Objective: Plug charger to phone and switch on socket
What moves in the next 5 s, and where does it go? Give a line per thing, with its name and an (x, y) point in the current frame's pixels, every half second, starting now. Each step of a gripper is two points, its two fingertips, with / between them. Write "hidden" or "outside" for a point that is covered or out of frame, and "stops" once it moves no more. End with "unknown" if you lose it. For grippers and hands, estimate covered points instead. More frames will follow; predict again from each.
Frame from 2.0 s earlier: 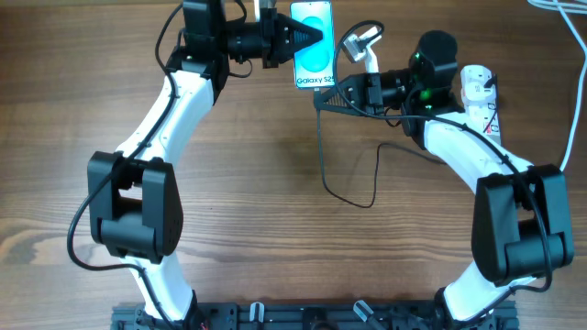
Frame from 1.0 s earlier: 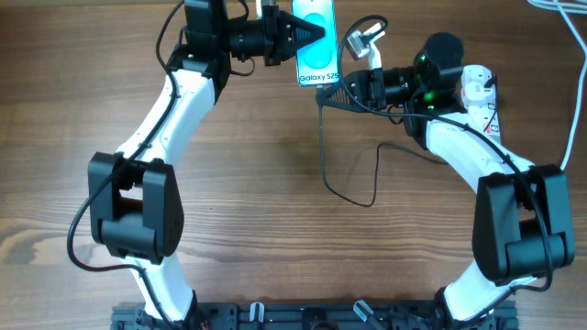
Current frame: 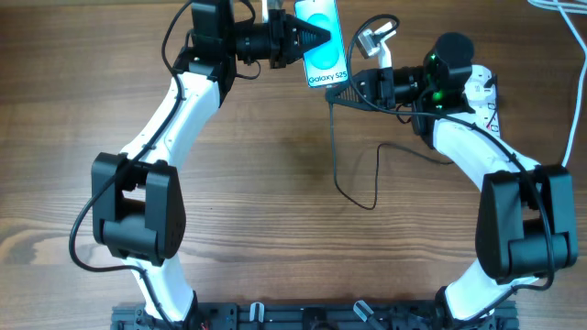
blue-screen Galaxy phone: (322, 42) (333, 76) (326, 85) (312, 94) (279, 118) (273, 126) (276, 130) (284, 133) stops
black charger cable: (378, 158) (379, 168) (378, 171) (377, 172) stops
robot's left gripper: (332, 42)/(332, 41) (341, 78)/(341, 78) (337, 82)/(337, 81) (322, 86)/(322, 86) (279, 114)/(280, 114) (275, 123)/(275, 122) (275, 128)/(277, 127) (270, 129)/(276, 127) (265, 131)/(273, 129) (219, 79)/(237, 73) (201, 68)/(240, 58)
robot's right gripper: (328, 95)/(327, 95) (335, 81)/(333, 81) (334, 75)/(334, 76) (333, 72)/(342, 82) (333, 91)/(346, 102) (334, 94)/(348, 106) (334, 94)/(349, 106) (334, 95)/(349, 107) (336, 102)/(350, 111) (377, 101)/(382, 102) (543, 69)/(543, 70)

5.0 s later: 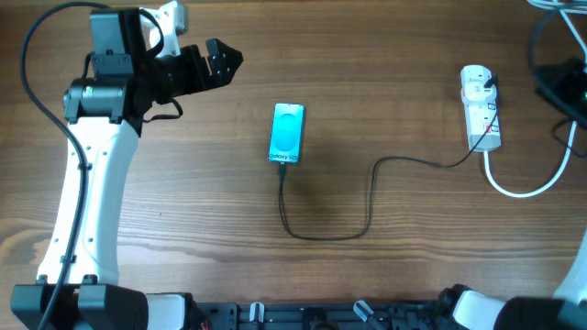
robot's right gripper: (543, 69)/(543, 70) (545, 96)/(545, 97) (506, 100)/(506, 101) (496, 102)/(496, 102) (495, 103)/(495, 104) (492, 103)/(492, 103) (489, 108)/(489, 108) (556, 62)/(563, 70) (420, 126)/(474, 116) (419, 81)/(470, 78) (421, 145)/(475, 133)

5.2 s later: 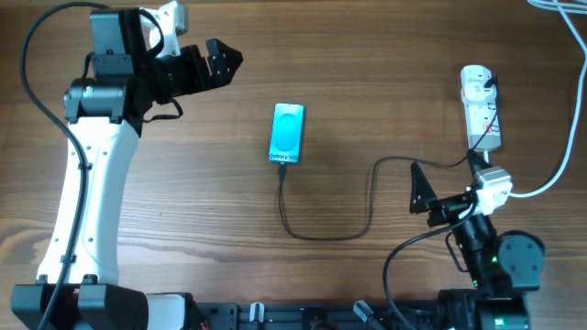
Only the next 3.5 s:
robot's left gripper: (201, 68)/(239, 58) (201, 68)/(239, 58) (201, 68)/(239, 58) (201, 69)/(239, 59) (193, 90)/(238, 93) (182, 161)/(229, 171) (180, 172)/(228, 184) (178, 171)/(227, 183)
robot's right gripper: (415, 162)/(467, 150) (413, 170)/(463, 160) (411, 173)/(460, 164) stops

